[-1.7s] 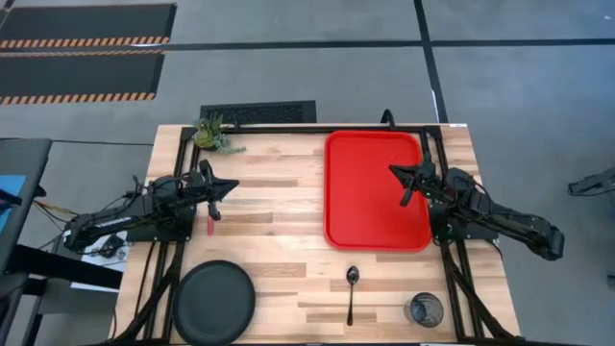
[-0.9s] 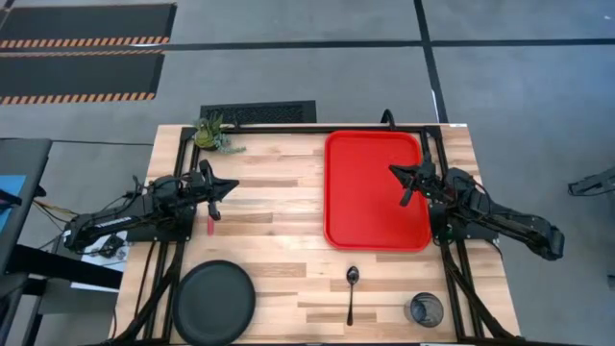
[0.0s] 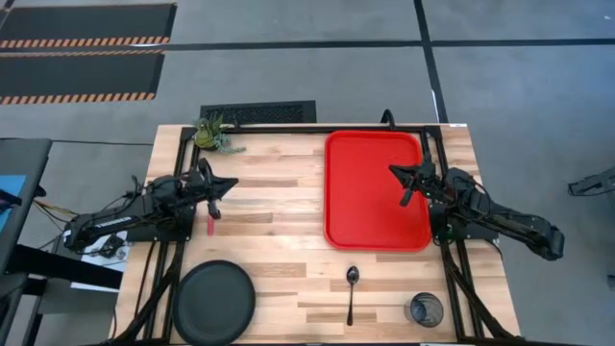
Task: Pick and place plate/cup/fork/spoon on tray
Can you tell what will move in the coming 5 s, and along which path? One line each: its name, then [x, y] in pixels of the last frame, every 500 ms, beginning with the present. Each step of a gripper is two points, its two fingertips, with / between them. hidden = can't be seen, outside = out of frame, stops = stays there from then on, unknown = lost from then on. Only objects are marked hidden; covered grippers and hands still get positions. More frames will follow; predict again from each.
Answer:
red plastic tray: [377, 190] [377, 190] [377, 190] [377, 190] [377, 190] [377, 190] [377, 190] [377, 192] [376, 193] [371, 186] [360, 175]
robot's left gripper: [239, 181]/[239, 181] [242, 188]/[242, 188] [265, 180]/[265, 180] [310, 180]/[310, 180] [328, 186]/[329, 187] [321, 184]/[327, 187] [323, 181]/[329, 183] [327, 186]/[332, 189] [333, 187]/[335, 188] [333, 177]/[333, 177] [325, 149]/[326, 149]

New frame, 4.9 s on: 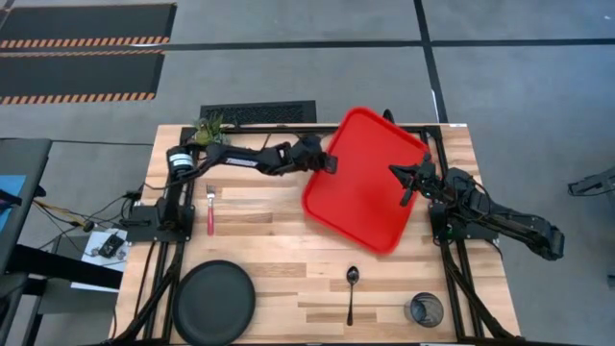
red plastic tray: [366, 180] [340, 171] [323, 179] [316, 191] [313, 200] [309, 210] [310, 210] [310, 210] [310, 210] stops
robot's left gripper: [329, 155]/[329, 155] [308, 134]/[308, 134] [304, 132]/[304, 132] [304, 153]/[304, 154] [307, 158]/[307, 159] [309, 162]/[309, 162] [310, 161]/[310, 162] [310, 162]/[310, 163] [310, 163]/[310, 164] stops

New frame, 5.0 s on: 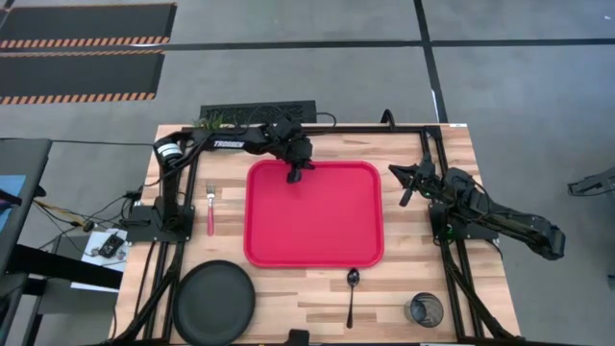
robot's left gripper: [313, 166]/[313, 167] [313, 164]/[313, 167] [313, 164]/[313, 167] [310, 161]/[309, 165] [309, 167]/[308, 171] [308, 163]/[307, 171] [305, 176]/[305, 177] [305, 203]/[305, 203] [310, 214]/[310, 214] [310, 209]/[310, 209] [317, 207]/[317, 207]

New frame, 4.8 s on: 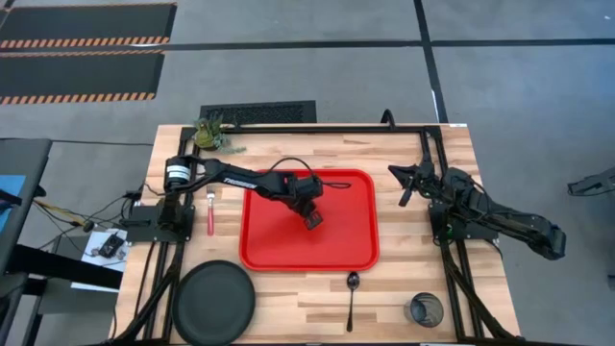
robot's left gripper: [313, 209]/[313, 209] [320, 203]/[320, 203] [285, 210]/[285, 210] [250, 217]/[250, 217] [244, 213]/[244, 213] [230, 221]/[230, 221] [239, 222]/[239, 222] [241, 227]/[241, 227] [264, 207]/[264, 207] [293, 191]/[293, 191] [286, 190]/[286, 190]

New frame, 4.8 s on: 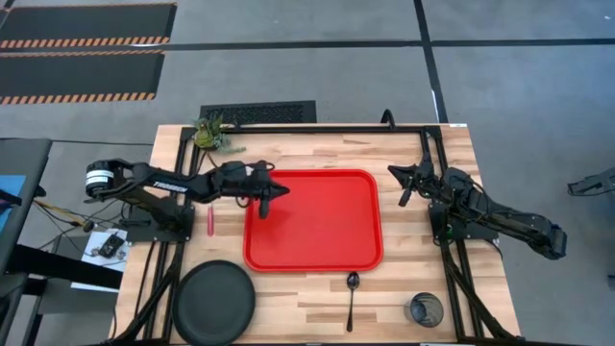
gray translucent cup: [424, 309] [424, 309] [424, 309] [424, 309] [424, 309] [424, 309] [423, 309] [418, 304] [396, 270] [357, 219] [355, 207]
robot's left gripper: [290, 191]/[290, 191] [285, 188]/[285, 188] [285, 191]/[285, 191] [272, 194]/[272, 194] [275, 191]/[275, 191] [287, 191]/[287, 191] [290, 189]/[290, 189] [289, 191]/[289, 191] [279, 210]/[279, 210] [266, 217]/[266, 217] [265, 224]/[265, 224]
robot's right gripper: [388, 168]/[389, 166] [388, 167]/[389, 166] [387, 168]/[387, 168] [379, 196]/[379, 196] [384, 253]/[384, 253] [410, 315]/[415, 310] [410, 319]/[422, 311] [409, 319]/[411, 317] [390, 279]/[390, 278] [363, 218]/[363, 217] [349, 208]/[349, 208]

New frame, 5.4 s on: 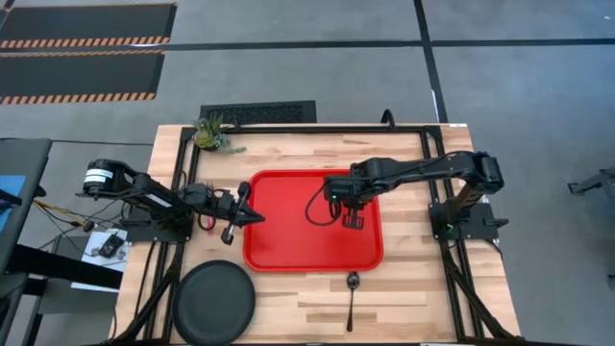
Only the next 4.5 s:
gray translucent cup: [353, 197] [353, 194] [357, 187] stops
robot's right gripper: [349, 203]/[349, 202] [351, 201]/[351, 200] [356, 192]/[356, 191] [358, 190]/[358, 189] [358, 191]/[358, 190] [357, 192]/[357, 191] [357, 193]/[357, 190] [358, 194]/[358, 191] [359, 189]/[359, 186] [359, 191]/[362, 183]

